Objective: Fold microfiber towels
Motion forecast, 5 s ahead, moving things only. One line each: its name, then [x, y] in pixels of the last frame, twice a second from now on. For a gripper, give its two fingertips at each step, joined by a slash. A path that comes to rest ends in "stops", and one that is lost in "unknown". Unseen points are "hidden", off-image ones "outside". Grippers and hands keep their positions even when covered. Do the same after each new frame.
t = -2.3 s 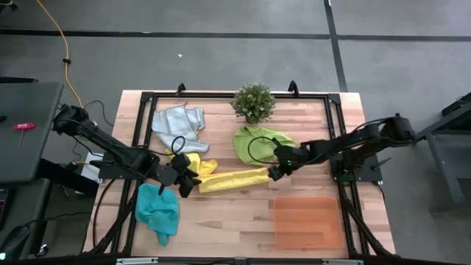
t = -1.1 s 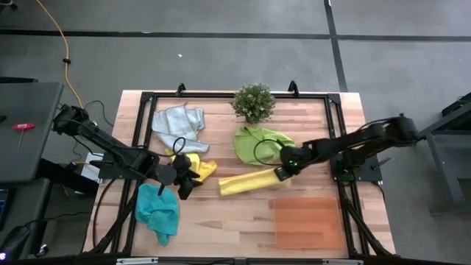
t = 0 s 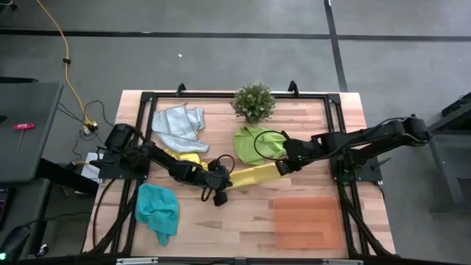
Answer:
pale yellow towel: [252, 176] [242, 175] stops
robot's left gripper: [232, 184]/[232, 184] [233, 180]/[233, 180] [221, 178]/[221, 178] [219, 176]/[219, 176] [218, 177]/[218, 177] [216, 178]/[216, 178] [231, 175]/[231, 175] stops
robot's right gripper: [279, 170]/[279, 170] [255, 174]/[255, 174] [244, 178]/[244, 178] [242, 175]/[242, 175] [239, 175]/[241, 174] [232, 170]/[237, 168] [249, 160]/[253, 155] [251, 159]/[256, 153] [255, 176]/[262, 172] [248, 175]/[256, 173] [248, 173]/[253, 172]

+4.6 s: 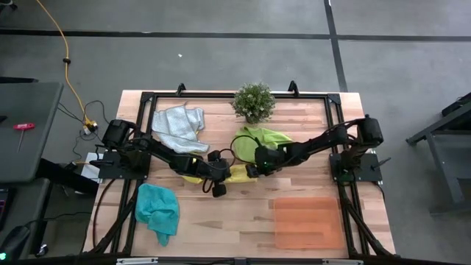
pale yellow towel: [239, 174] [239, 175] [241, 176] [250, 181] [269, 201] [278, 210] [281, 212] [287, 212] [297, 211] [308, 212] [316, 213]
robot's left gripper: [230, 176]/[230, 176] [229, 176]/[229, 176] [229, 181]/[229, 181] [219, 156]/[219, 156] [214, 146]/[214, 146] [214, 142]/[214, 142] stops
robot's right gripper: [247, 174]/[256, 173] [249, 173]/[253, 172] [251, 175]/[251, 175] [261, 171]/[261, 171] [279, 192]/[279, 192] [281, 207]/[281, 207] [289, 212]/[289, 212] [302, 208]/[302, 208] [312, 211]/[312, 211] [321, 208]/[321, 208] [328, 214]/[328, 214]

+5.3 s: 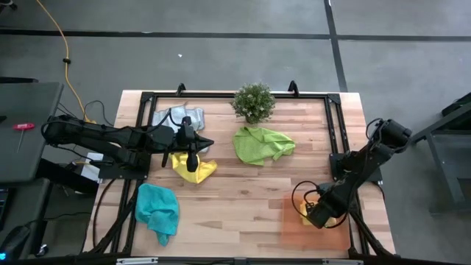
bright yellow towel: [191, 161] [191, 161] [191, 161] [191, 161] [191, 161] [191, 161] [191, 161] [191, 161] [195, 161] [211, 158] [219, 161]
light gray towel: [179, 129] [179, 129] [179, 129] [179, 129] [179, 129] [179, 129] [179, 129] [179, 129] [180, 129] [188, 130] [193, 132]
robot's left gripper: [214, 142]/[214, 142] [214, 142]/[214, 142] [214, 142]/[214, 142] [215, 150]/[215, 150] [211, 152]/[211, 152] [211, 149]/[211, 149] [213, 152]/[214, 159] [212, 160]/[213, 168] [214, 164]/[214, 164] [223, 144]/[222, 144] [203, 170]/[203, 170]
robot's right gripper: [330, 213]/[330, 213] [331, 212]/[337, 211] [325, 207]/[334, 206] [276, 192]/[282, 189] [247, 158]/[249, 153] [249, 154]/[252, 148] [250, 154]/[253, 148] [253, 154]/[255, 147] stops

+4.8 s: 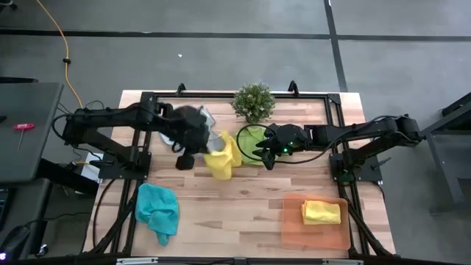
bright yellow towel: [222, 156] [218, 165] [213, 173] [210, 176] [213, 169] [219, 154] [214, 166] [215, 166] [215, 166] [220, 156] [226, 143]
robot's left gripper: [209, 154]/[209, 154] [202, 189]/[202, 189] [178, 207]/[178, 207] [185, 207]/[185, 207] [194, 181]/[194, 181] [201, 132]/[201, 132] [193, 162]/[193, 162] [198, 176]/[198, 176] [199, 174]/[199, 174] [199, 174]/[199, 174] [199, 154]/[199, 154]
robot's right gripper: [253, 152]/[256, 145] [251, 153]/[254, 148] [241, 166]/[243, 161] [240, 171]/[243, 166] [239, 178]/[240, 172] [238, 177]/[238, 170] [249, 174]/[250, 166] [253, 163]/[252, 154] [253, 162]/[249, 155] [250, 158]/[248, 155] [254, 146]/[254, 146]

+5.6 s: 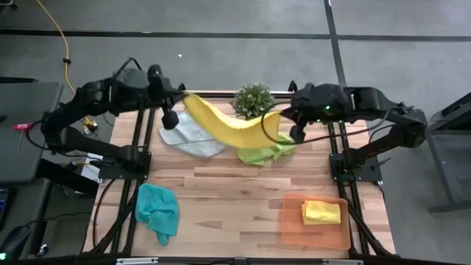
bright yellow towel: [233, 128] [231, 149] [230, 171] [229, 182] [228, 179] [227, 175] stops
robot's left gripper: [189, 94]/[189, 94] [180, 143]/[180, 143] [186, 206]/[186, 206] [188, 185]/[188, 185] [185, 164]/[185, 164] [186, 162]/[186, 162] [187, 161]/[187, 161] [180, 154]/[184, 158] [192, 166]/[194, 171] [194, 171]/[195, 174] [192, 175]/[193, 177]
robot's right gripper: [281, 113]/[281, 113] [279, 154]/[279, 154] [274, 197]/[274, 197] [274, 179]/[274, 179] [276, 161]/[276, 161] [273, 163]/[273, 163] [273, 160]/[273, 160] [271, 158]/[277, 151] [263, 181]/[264, 171] [265, 185]/[266, 178] [273, 182]/[273, 176]

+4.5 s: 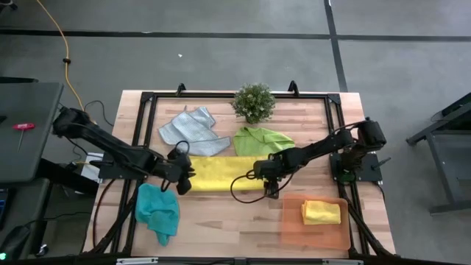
robot's left gripper: [194, 171]/[195, 174] [192, 175]/[193, 177] [188, 177]/[188, 179] [185, 194]/[185, 196] [190, 190]/[189, 196] [188, 188]/[187, 194] [187, 189]/[187, 195] [188, 191]/[188, 192] [187, 192]/[187, 192] [181, 196]/[181, 196] [184, 178]/[184, 178]
robot's right gripper: [265, 185]/[266, 178] [273, 182]/[273, 176] [283, 177]/[284, 171] [276, 173]/[276, 167] [275, 173]/[276, 167] [275, 173]/[276, 167] [266, 179]/[265, 172] [269, 190]/[268, 184] [271, 188]/[270, 184] [271, 190]/[271, 190] [268, 176]/[268, 176]

